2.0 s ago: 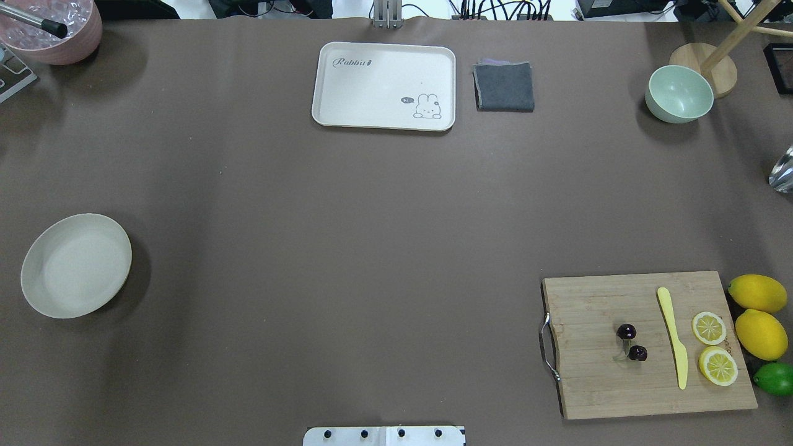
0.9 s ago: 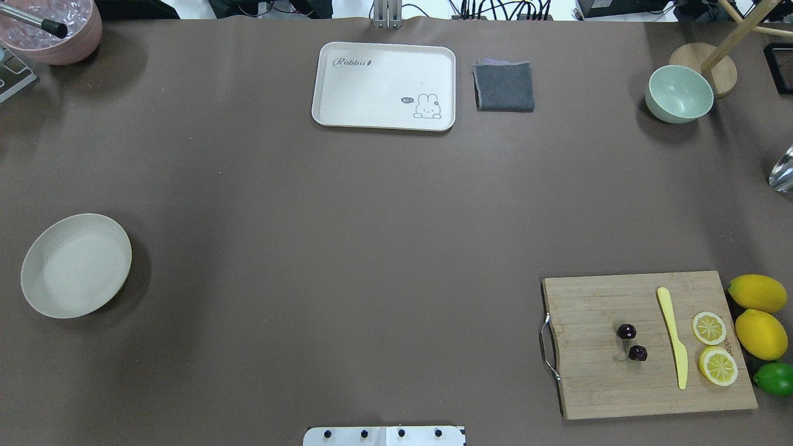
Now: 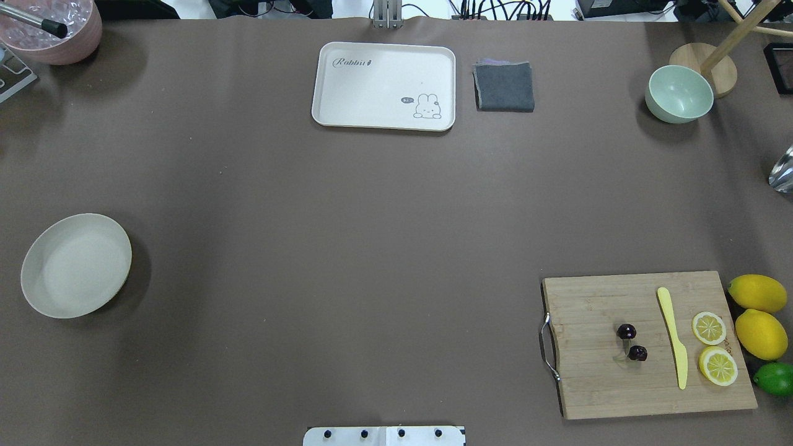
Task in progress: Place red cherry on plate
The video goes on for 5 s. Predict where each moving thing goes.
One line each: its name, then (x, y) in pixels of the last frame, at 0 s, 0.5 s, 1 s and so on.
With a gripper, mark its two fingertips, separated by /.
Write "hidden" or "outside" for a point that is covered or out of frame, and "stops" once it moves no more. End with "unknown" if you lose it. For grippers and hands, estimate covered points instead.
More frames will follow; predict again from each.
round cream plate: (76, 265) (76, 265) (76, 265) (76, 265) (76, 265) (76, 265) (76, 265) (80, 272) (123, 247) (255, 240) (357, 249)
robot's left gripper: outside outside outside outside (5, 222)/(32, 232) (26, 247)/(46, 255) (33, 260)/(43, 265) (41, 261)/(42, 262) (81, 238)/(82, 238) (214, 237)/(216, 237) (329, 257)/(331, 257)
robot's right gripper: outside outside outside (739, 185)/(788, 188) stops

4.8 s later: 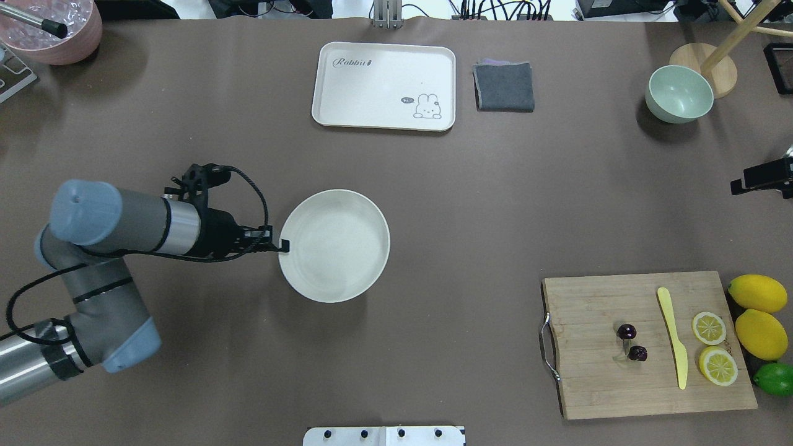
round cream plate: (335, 245) (385, 253) (410, 260) stops
robot's left gripper: (286, 248)/(288, 247) (353, 259)/(355, 258) (359, 262)/(361, 262) (349, 264)/(373, 260) (258, 213)/(299, 203) (67, 153)/(106, 150) outside outside outside outside outside
robot's right gripper: (735, 188)/(784, 191) (735, 188)/(784, 191) (735, 188)/(783, 191) (735, 189)/(783, 192) (718, 187)/(766, 193) (643, 201)/(691, 213) (581, 234)/(636, 243) (575, 270)/(628, 275) (607, 298)/(657, 299) (606, 312)/(654, 312) (608, 322)/(648, 322)

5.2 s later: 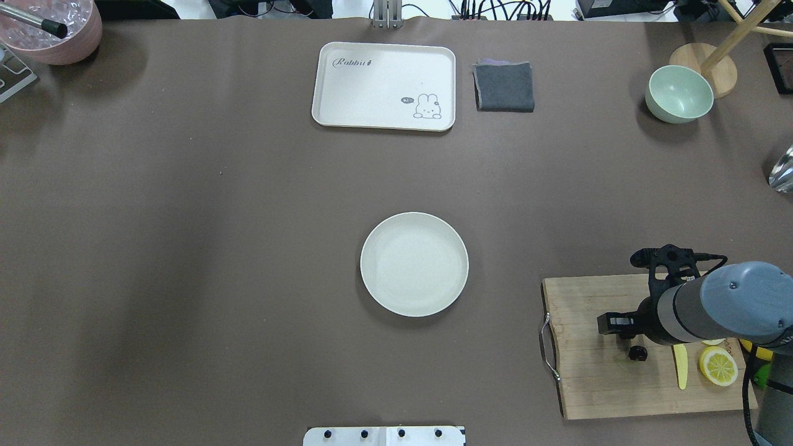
pair of dark red cherries: (631, 343) (631, 343) (632, 344) (585, 332) (537, 319) (461, 293) (402, 270) (393, 262) stops
robot's right gripper: (607, 327)/(645, 328) (615, 332)/(639, 332) (619, 332)/(632, 332) (607, 326)/(620, 326) (542, 308)/(556, 309) (451, 281)/(464, 283) (392, 252)/(405, 256) (383, 242)/(414, 251) (405, 227)/(450, 239) (498, 195)/(547, 203) (628, 156)/(684, 152)

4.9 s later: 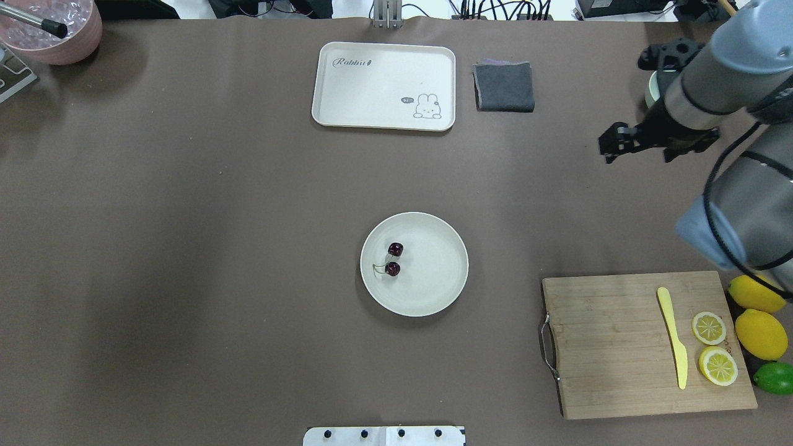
robot's right gripper: (604, 160)/(658, 159) outside outside outside outside outside outside outside outside outside outside

